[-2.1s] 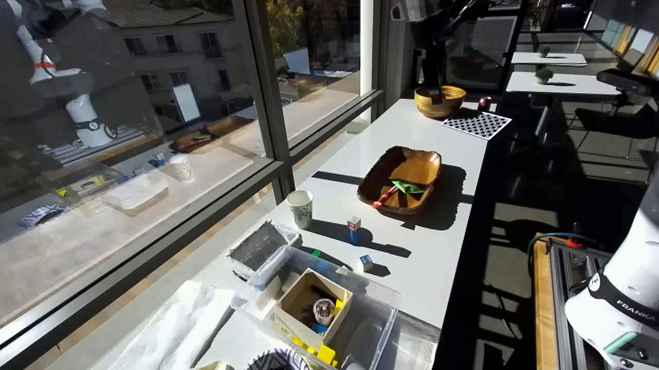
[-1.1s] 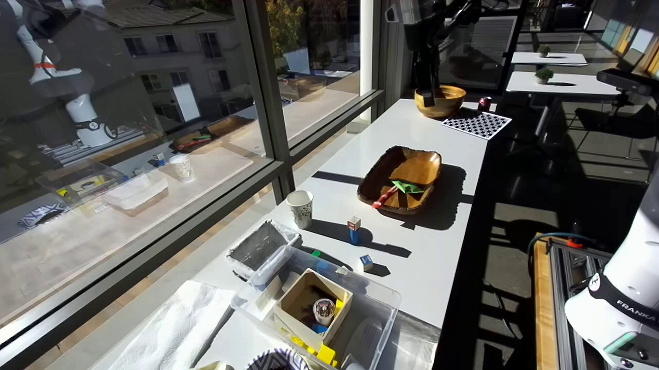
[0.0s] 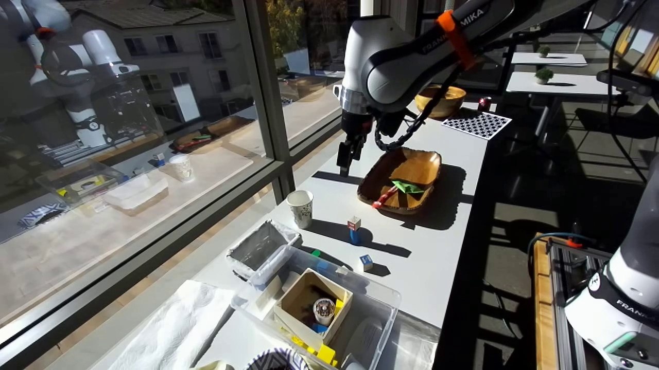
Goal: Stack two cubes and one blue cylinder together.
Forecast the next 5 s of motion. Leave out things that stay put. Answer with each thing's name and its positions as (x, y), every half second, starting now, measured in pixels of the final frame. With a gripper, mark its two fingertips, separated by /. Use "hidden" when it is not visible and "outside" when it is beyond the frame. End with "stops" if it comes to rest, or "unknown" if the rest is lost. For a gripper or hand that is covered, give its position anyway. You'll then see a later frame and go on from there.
gripper: (356, 159)/(346, 176) (357, 159)/(346, 175) (368, 182)/(351, 196) (368, 202)/(351, 216) (362, 217)/(346, 231) (359, 212)/(343, 227) (357, 208)/(341, 224) (358, 207)/(342, 223) (359, 210)/(344, 226) (356, 217)/(349, 224) (353, 214)/(348, 219)

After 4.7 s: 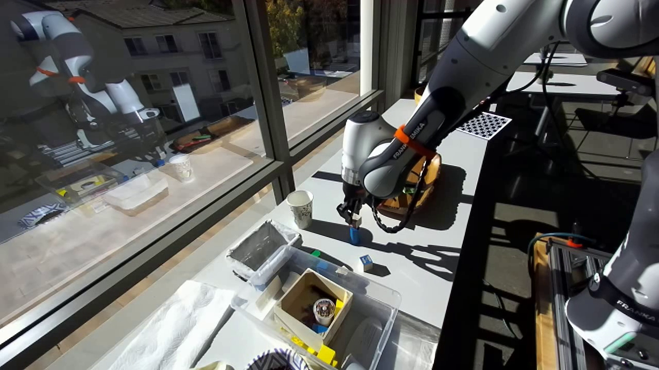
red and white wooden cube: (355, 220) (349, 219) (345, 228) (340, 237) (336, 247) stops
gripper: (356, 216)/(350, 222) (350, 214)/(343, 220) (344, 224)/(338, 230) (340, 237)/(335, 244) (338, 240)/(331, 249) (334, 224)/(319, 242) (340, 208)/(324, 225) (353, 206)/(340, 222) (363, 213)/(350, 230) (367, 219)/(356, 236) (363, 230)/(358, 237)

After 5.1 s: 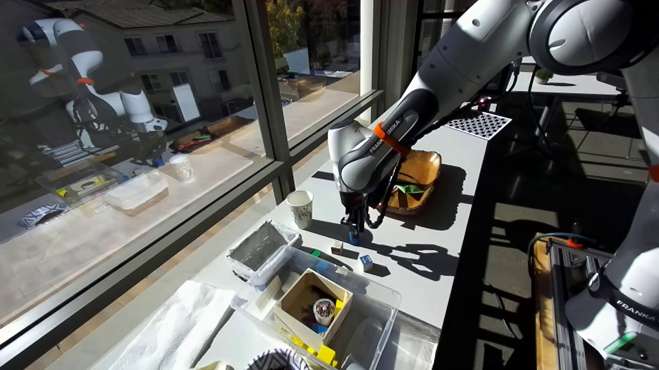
gripper: (363, 230)/(358, 237) (357, 230)/(357, 230) (359, 221)/(352, 230) (362, 217)/(350, 234) (362, 226)/(354, 238) (357, 231)/(356, 233) (354, 227)/(351, 231) (357, 218)/(347, 232) (358, 221)/(348, 235) (356, 228)/(352, 234) (348, 222)/(344, 229)

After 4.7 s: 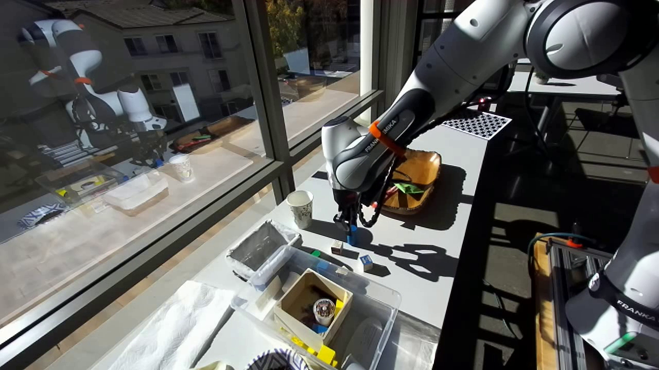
blue cylinder: (352, 235) (345, 234) (338, 232) stops
blue and white wooden cube: (366, 263) (366, 263) (366, 263) (366, 263) (366, 263) (366, 263) (366, 263) (366, 263) (366, 263) (364, 260) (359, 249)
gripper: (355, 227)/(351, 233) (345, 220)/(341, 227) (342, 224)/(338, 231) (341, 228)/(338, 235) (338, 227)/(333, 237) (344, 215)/(334, 235) (369, 217)/(358, 236) (385, 237)/(374, 257) (382, 250)/(367, 267) (375, 253)/(359, 267) (371, 260)/(365, 265)

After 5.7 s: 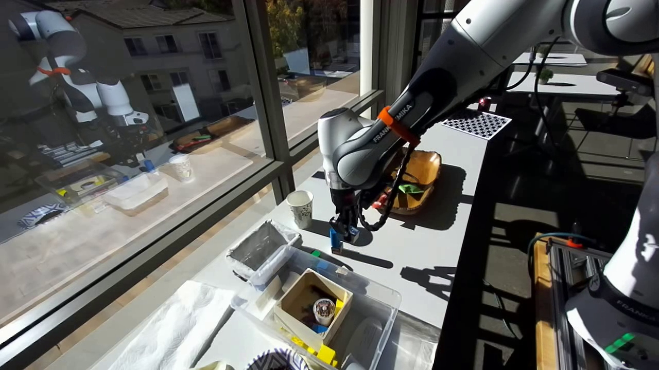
blue and white wooden cube: (352, 234) (341, 226) (337, 224) stops
gripper: (355, 233)/(350, 239) (342, 225)/(337, 231) (338, 222)/(334, 229) (339, 221)/(335, 228) (336, 223)/(332, 230) (335, 222)/(332, 229) (337, 221)/(334, 229) (338, 223)/(334, 230) (338, 218)/(332, 232) (335, 206)/(325, 226) (334, 184)/(322, 203)

